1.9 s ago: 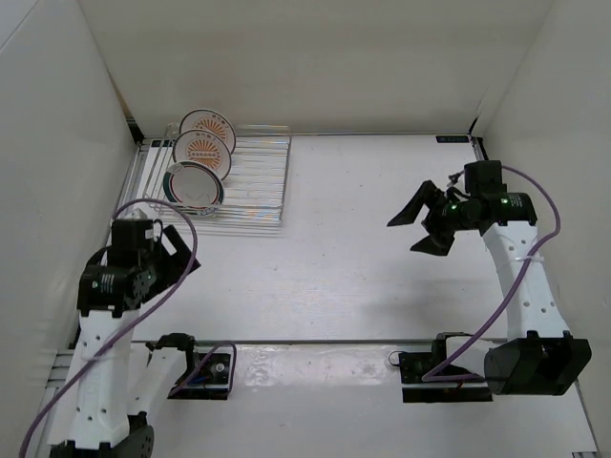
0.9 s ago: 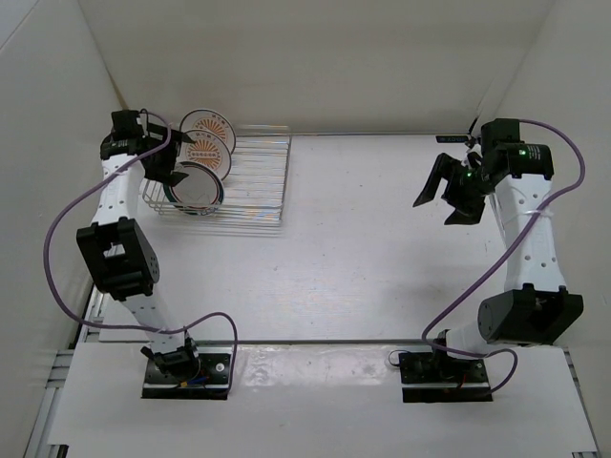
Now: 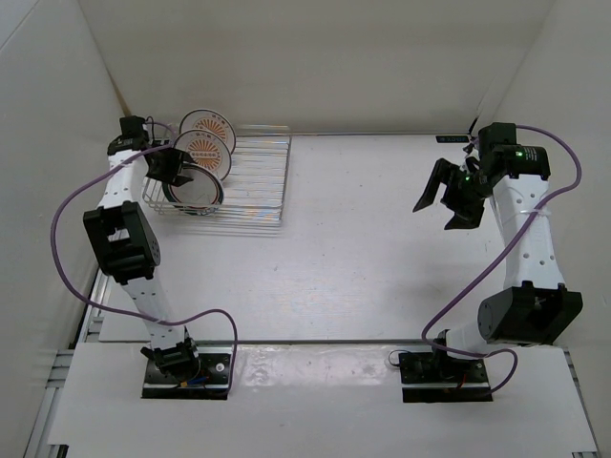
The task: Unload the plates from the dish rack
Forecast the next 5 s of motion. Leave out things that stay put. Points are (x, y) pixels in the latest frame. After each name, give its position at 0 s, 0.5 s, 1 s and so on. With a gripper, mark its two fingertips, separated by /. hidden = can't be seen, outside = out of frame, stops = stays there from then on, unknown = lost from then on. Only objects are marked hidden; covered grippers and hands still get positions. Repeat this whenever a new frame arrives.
green-rimmed white plate: (193, 189) (191, 191) (192, 189) (193, 188) (193, 189) (192, 188) (186, 178) (176, 168) (173, 242) (170, 287) (169, 290)
robot's left gripper: (191, 179)/(195, 164) (187, 176)/(187, 171) (177, 150)/(176, 145) (184, 161)/(186, 136) (193, 177)/(195, 162) (192, 170)/(192, 166) (179, 154)/(180, 152) (177, 151)/(178, 151) (193, 254)/(193, 254) (187, 277)/(194, 273) (176, 262)/(191, 251)
robot's right gripper: (416, 209)/(445, 226) (415, 210)/(444, 227) (413, 216)/(442, 233) (409, 218)/(438, 233) (410, 218)/(438, 233) (410, 218)/(438, 233) (409, 218)/(438, 234) (405, 223)/(433, 239) (398, 226)/(426, 241) (395, 229)/(423, 244) (394, 230)/(422, 244)

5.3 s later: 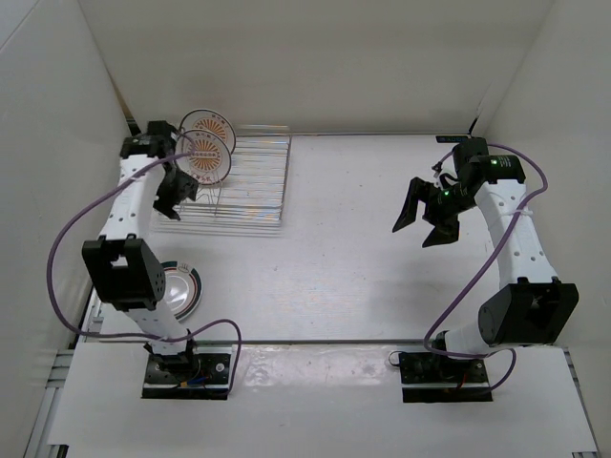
orange sunburst plate: (201, 156) (201, 156) (201, 156) (201, 156) (201, 160) (200, 154) (213, 154) (251, 203) (250, 257) (252, 274) (259, 281)
robot's left gripper: (177, 220)/(191, 201) (193, 149)/(197, 118) (202, 160)/(203, 131) (202, 158)/(202, 130) (195, 149)/(194, 137) (193, 150)/(192, 149) (180, 121)/(179, 120) (262, 204)/(263, 203) (275, 251)/(276, 251) (267, 280)/(270, 281) (263, 276)/(288, 290)
robot's right gripper: (395, 230)/(422, 244) (395, 230)/(423, 244) (396, 228)/(425, 242) (397, 227)/(425, 241) (396, 228)/(424, 241) (396, 228)/(424, 242) (394, 228)/(421, 242) (391, 233)/(418, 248) (389, 236)/(415, 251) (386, 237)/(412, 252) (383, 238)/(409, 253)

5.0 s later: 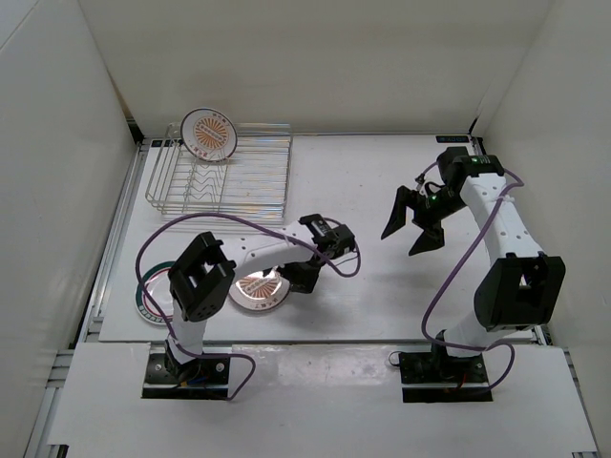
orange sunburst plate: (209, 135) (209, 135) (209, 135) (209, 135) (209, 135) (209, 136) (208, 138) (203, 132) (223, 136) (294, 219) (265, 263)
robot's left gripper: (264, 275)/(290, 288) (247, 178)/(268, 156) (220, 110)/(219, 80) (201, 120)/(198, 92) (202, 133)/(197, 107) (204, 130)/(199, 109) (198, 126)/(197, 123) (192, 121)/(192, 120) (245, 127)/(246, 127) (302, 240)/(302, 241) (277, 281)/(278, 282)
robot's right gripper: (383, 238)/(408, 253) (382, 237)/(407, 253) (383, 236)/(408, 252) (386, 230)/(413, 244) (386, 228)/(412, 241) (385, 228)/(412, 241) (385, 228)/(411, 241) (384, 228)/(410, 241) (383, 228)/(409, 242) (381, 232)/(407, 247) (381, 238)/(406, 254)

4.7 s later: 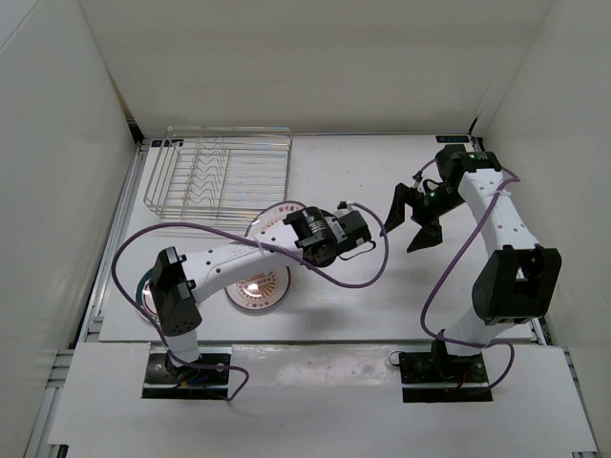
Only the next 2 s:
orange sunburst plate: (278, 232) (258, 281) (256, 285) (257, 279) (257, 279)
robot's left gripper: (291, 246)/(292, 247) (276, 288)/(277, 289) (262, 285)/(281, 307) (256, 254)/(288, 265) (198, 269)/(232, 273)
robot's right gripper: (381, 235)/(407, 250) (381, 238)/(406, 254) (381, 238)/(406, 254) (381, 238)/(406, 253) (391, 227)/(419, 238)

